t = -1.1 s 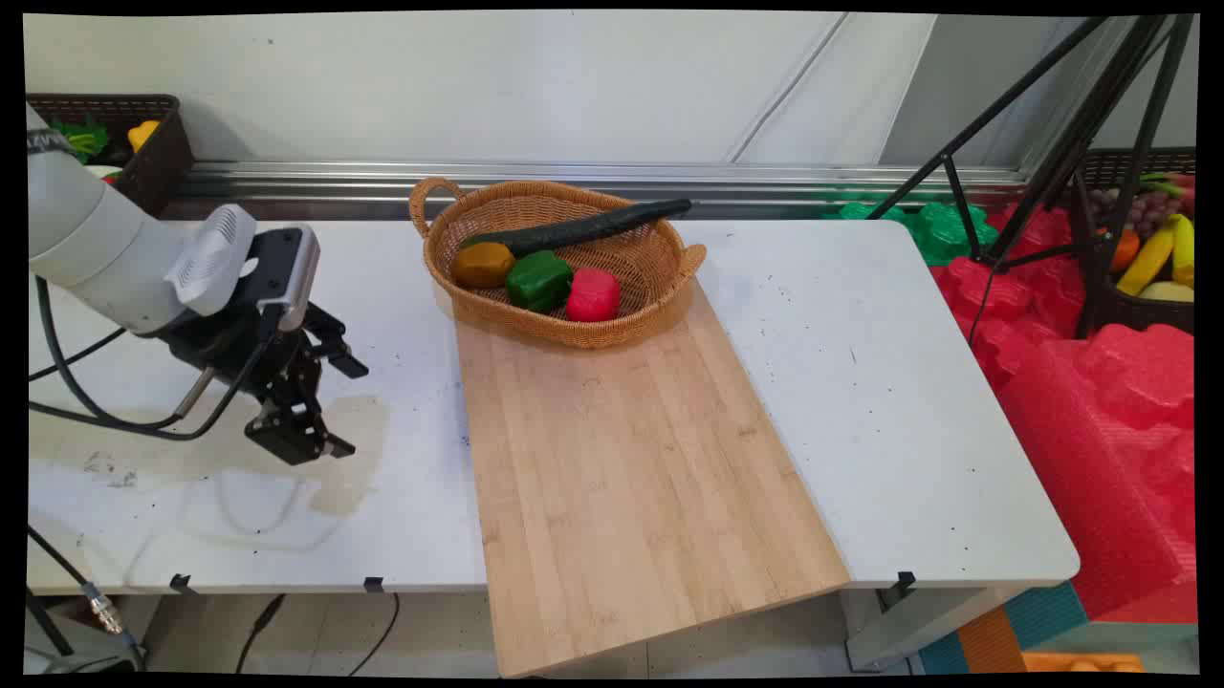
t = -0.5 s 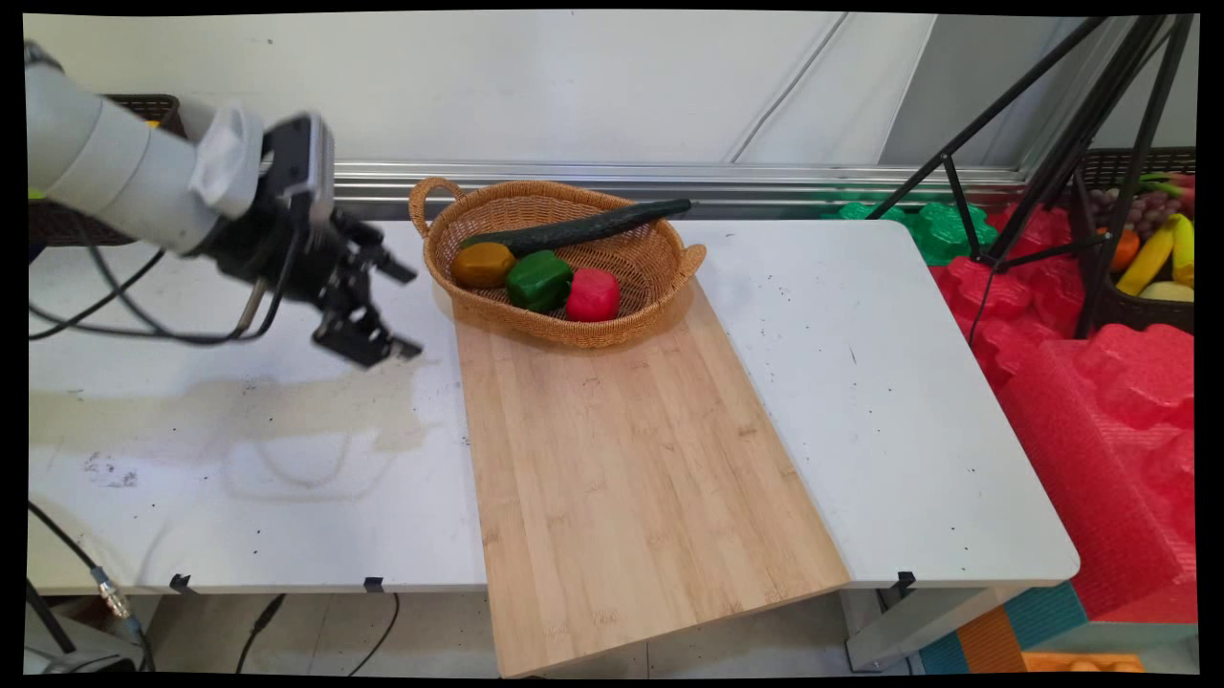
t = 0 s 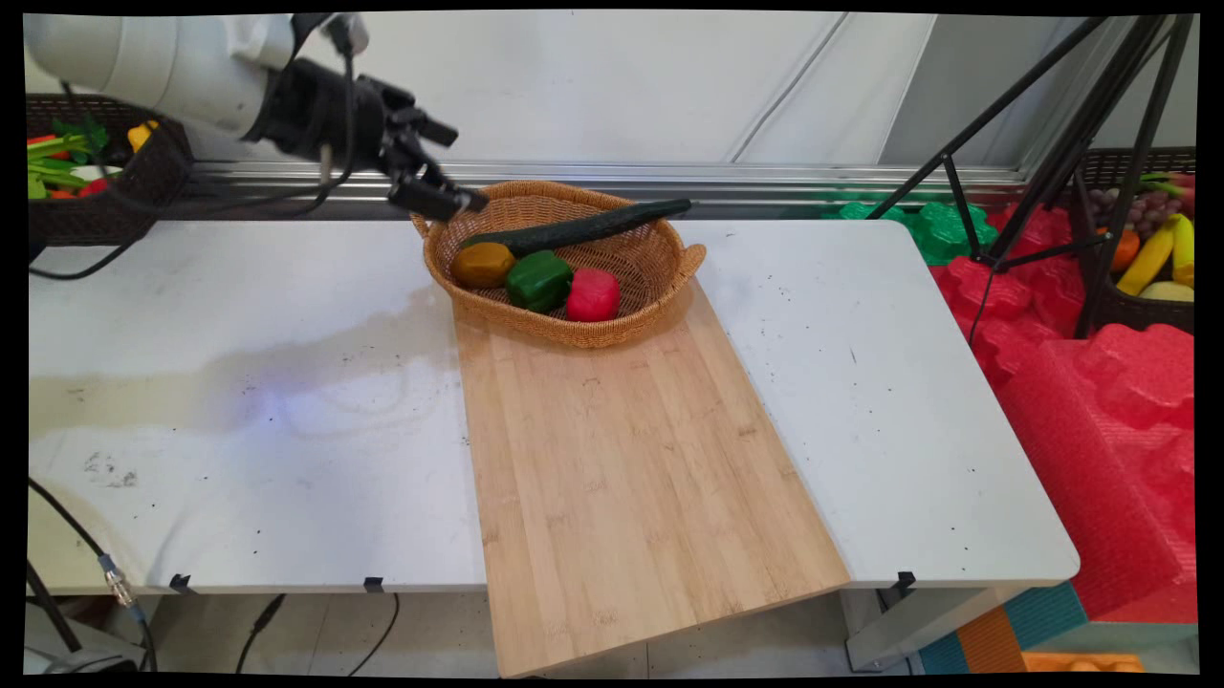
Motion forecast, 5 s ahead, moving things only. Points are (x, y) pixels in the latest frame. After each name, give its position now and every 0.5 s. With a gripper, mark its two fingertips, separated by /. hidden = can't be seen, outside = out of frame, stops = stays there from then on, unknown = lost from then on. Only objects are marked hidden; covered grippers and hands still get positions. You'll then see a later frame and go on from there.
dark green cucumber: (574, 227) (574, 227) (574, 227) (574, 227) (574, 227) (574, 227) (574, 227) (579, 203) (590, 149) (599, 150) (606, 186)
black robot gripper: (484, 203)/(457, 136) (509, 204)/(484, 148) (534, 205)/(510, 160) (555, 213)/(533, 175) (567, 232)/(550, 196) (576, 244)/(562, 212) (577, 241)/(569, 216) (580, 215)/(574, 194) (587, 165)/(579, 141) (598, 164)/(587, 140) (612, 194)/(596, 172)

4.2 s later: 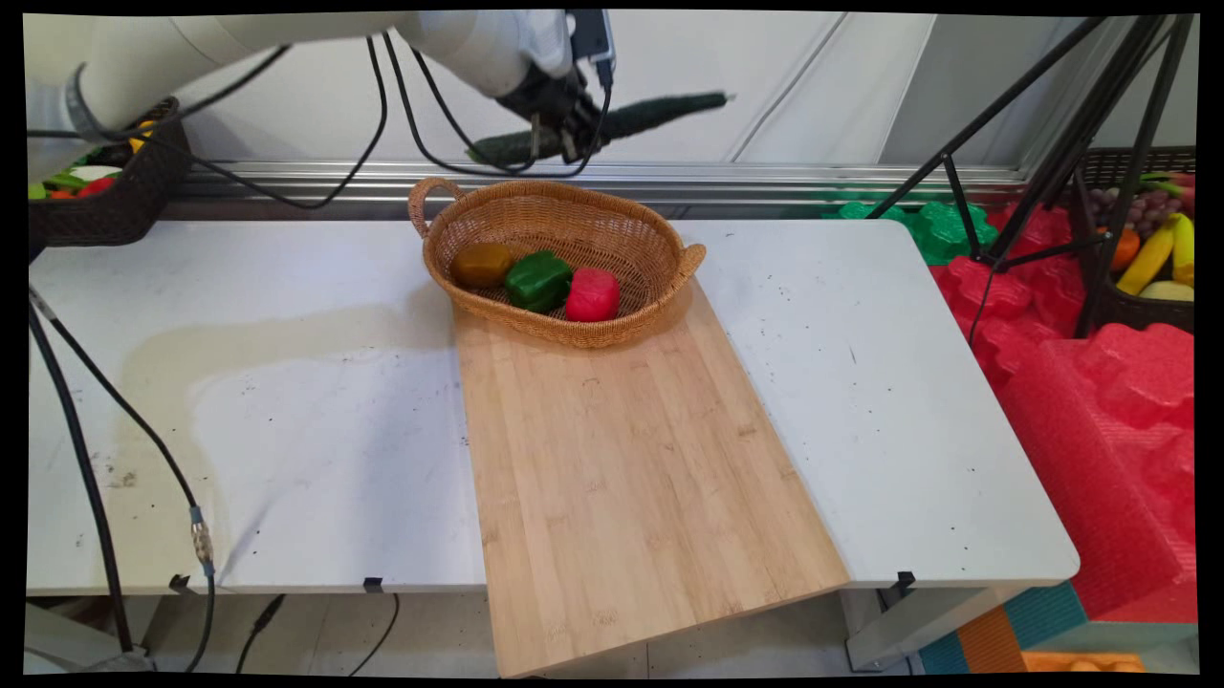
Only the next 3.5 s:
dark green cucumber: (595, 128) (602, 164) (608, 200) (619, 253) (637, 346) (609, 394) (574, 414) (555, 425)
black robot gripper: (589, 145)/(581, 120) (603, 176)/(590, 152) (618, 207)/(599, 185) (637, 252)/(614, 231) (664, 344)/(640, 323) (636, 397)/(612, 376) (598, 422)/(576, 399) (578, 438)/(560, 412)

